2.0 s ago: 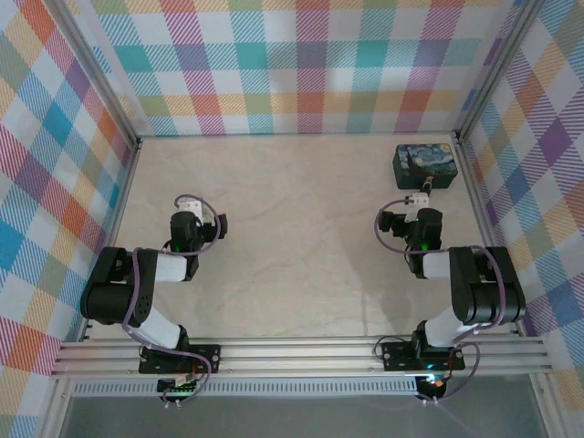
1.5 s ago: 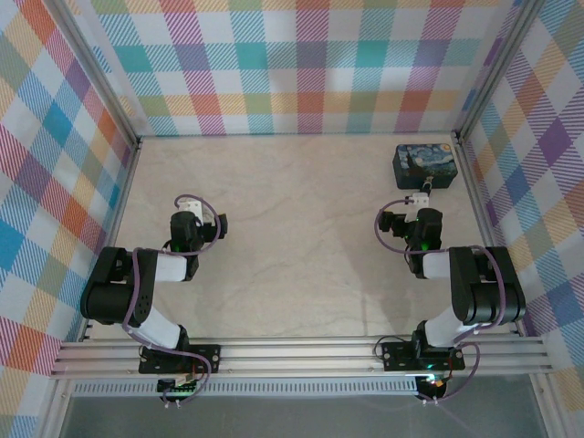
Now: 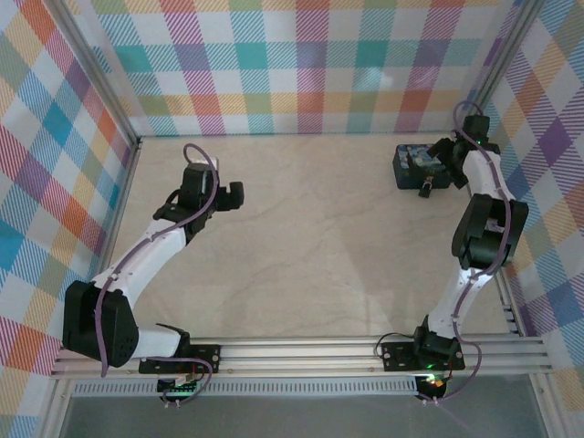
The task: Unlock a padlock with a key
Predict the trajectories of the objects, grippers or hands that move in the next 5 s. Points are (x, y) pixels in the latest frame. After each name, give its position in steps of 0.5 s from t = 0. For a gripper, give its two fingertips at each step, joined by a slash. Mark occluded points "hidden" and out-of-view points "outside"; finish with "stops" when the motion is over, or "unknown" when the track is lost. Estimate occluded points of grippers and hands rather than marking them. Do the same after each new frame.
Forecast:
blue painted tin box: (425, 166) (423, 165) (382, 171) (315, 199) (312, 201) stops
small dark padlock: (425, 190) (424, 189) (394, 191) (330, 216) (326, 219) (319, 225) stops
robot's left gripper: (200, 187)/(234, 188) (200, 187)/(234, 189) (200, 188)/(234, 190) (231, 205)/(261, 204) (272, 206)/(300, 202) (282, 195)/(308, 189) (236, 188)/(266, 181) (194, 213)/(210, 208) (200, 217)/(212, 214) (198, 213)/(210, 211) (195, 215)/(205, 213)
robot's right gripper: (440, 154)/(460, 175) (433, 165)/(449, 180) (390, 171)/(404, 183) (324, 197)/(342, 211) (330, 177)/(353, 181) (325, 198)/(343, 204) (331, 186)/(353, 191) (329, 187)/(349, 191) (328, 194)/(348, 198) (325, 195)/(344, 199) (320, 197)/(339, 201)

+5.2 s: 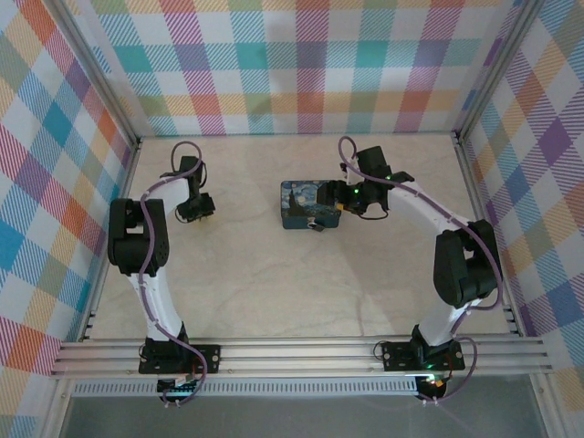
silver keys on a ring: (203, 219) (204, 229) (212, 230) (216, 226) (217, 224) (217, 224) (229, 222) (253, 214) (267, 214) (271, 220) (277, 224)
robot's left gripper: (197, 216)/(206, 214) (204, 222)/(204, 222) (214, 229)/(214, 229) (207, 215)/(221, 212) (210, 223)/(220, 220) (215, 219)/(215, 219) (219, 217)/(220, 217) (246, 211)/(246, 211) (262, 214)/(262, 213) (270, 220)/(270, 220) (275, 224)/(275, 224)
robot's right gripper: (319, 197)/(339, 201) (317, 197)/(336, 201) (313, 202)/(332, 205) (308, 205)/(327, 208) (309, 207)/(328, 209) (308, 209)/(326, 211) (297, 217)/(315, 217) (264, 219)/(273, 219) (271, 215)/(283, 216) (276, 205)/(284, 213) (278, 208)/(283, 218)

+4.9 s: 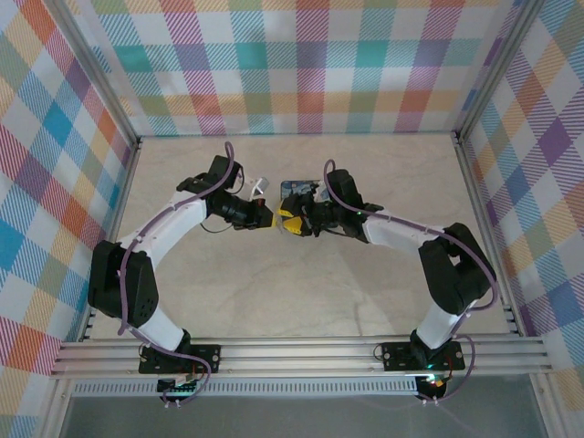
robot's left gripper: (275, 224)/(275, 224) (277, 222)/(277, 222) (279, 225)/(279, 225) (280, 224)/(280, 224) (282, 219)/(282, 219) (282, 221)/(282, 221) (283, 222)/(283, 222) (283, 222)/(283, 222) (271, 219)/(284, 215) (276, 226)/(281, 223) (282, 221)/(285, 219)
robot's right gripper: (277, 206)/(283, 217) (276, 208)/(280, 217) (278, 210)/(282, 217) (288, 219)/(293, 221) (288, 227)/(297, 219) (286, 220)/(294, 212) (285, 220)/(291, 213) (283, 222)/(285, 220) (286, 223)/(287, 223) (289, 216)/(290, 217) (288, 214)/(288, 215)

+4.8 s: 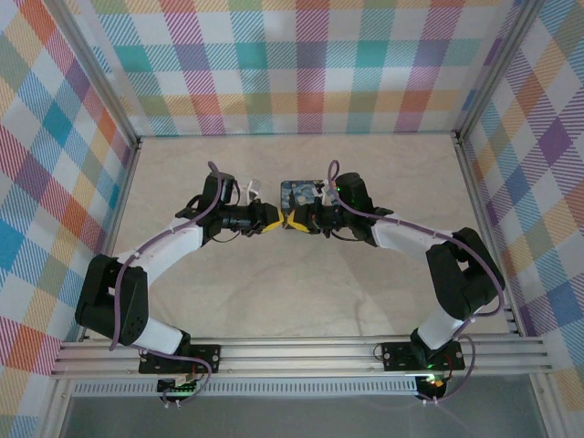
silver keys on a ring: (285, 224) (284, 224) (282, 224) (283, 226) (284, 231) (285, 234) (285, 235) (285, 234) (285, 237) (284, 241) (272, 241)
robot's left gripper: (282, 220)/(285, 218) (282, 221)/(285, 219) (282, 226)/(285, 224) (283, 229)/(283, 229) (282, 237)/(282, 237) (283, 239)/(283, 239) (283, 239)/(283, 239) (282, 240)/(284, 240) (280, 239)/(286, 237) (269, 237)/(280, 222) (274, 243)/(282, 223)
robot's right gripper: (289, 216)/(290, 216) (286, 214)/(287, 215) (286, 213)/(287, 214) (286, 217)/(287, 219) (287, 218)/(292, 223) (285, 219)/(289, 223) (287, 226)/(292, 230) (288, 224)/(288, 224) (289, 227)/(289, 227) (289, 231)/(289, 231) (273, 233)/(274, 234)

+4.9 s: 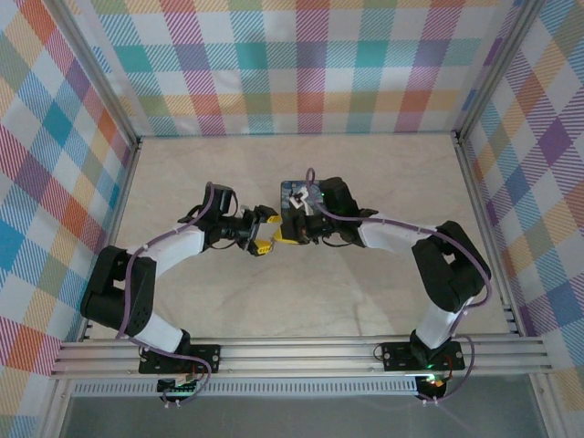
silver keys on a ring: (272, 242) (270, 239) (266, 239) (266, 242) (266, 245) (268, 247) (265, 228) (264, 224) (266, 224) (267, 224) (270, 232)
robot's left gripper: (274, 242)/(283, 221) (275, 242)/(282, 223) (275, 245)/(281, 223) (275, 240)/(278, 229) (273, 235)/(274, 232) (271, 232)/(271, 232) (263, 218)/(263, 218) (266, 212)/(266, 212) (269, 212)/(269, 212) (271, 210)/(271, 210) (270, 211)/(273, 207)
robot's right gripper: (275, 232)/(276, 232) (272, 230)/(273, 230) (268, 227)/(269, 227) (268, 231)/(269, 232) (270, 235)/(270, 235) (272, 239)/(274, 239) (278, 230)/(284, 231) (268, 220)/(274, 220) (265, 219)/(270, 219) (263, 216)/(265, 216) (265, 215)/(265, 215)

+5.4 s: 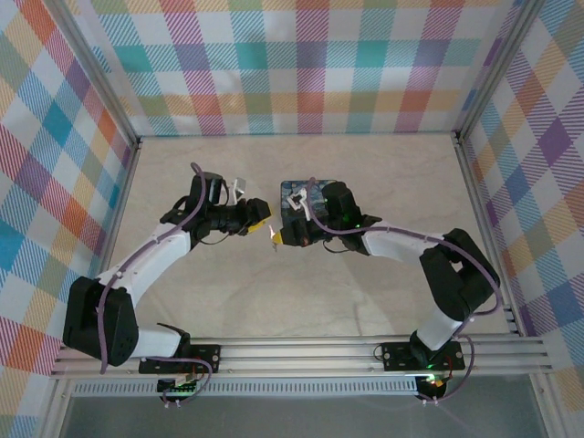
silver keys on a ring: (273, 239) (281, 245) (283, 249) (283, 249) (286, 250) (285, 250) (284, 249) (284, 244) (285, 231) (286, 225) (286, 225)
robot's left gripper: (265, 219)/(274, 214) (276, 233)/(280, 232) (281, 241)/(283, 240) (280, 242)/(283, 241) (281, 238)/(285, 237) (282, 238)/(285, 237) (283, 240)/(284, 240) (283, 238)/(283, 238) (281, 222)/(281, 222) (282, 216)/(282, 216) (282, 212)/(282, 212)
robot's right gripper: (274, 234)/(274, 234) (283, 243)/(283, 243) (282, 246)/(282, 246) (283, 245)/(283, 245) (287, 248)/(287, 248) (287, 248)/(287, 248) (284, 246)/(284, 246) (288, 242)/(292, 241) (289, 215)/(295, 219) (284, 209)/(289, 213) (284, 213)/(288, 216)

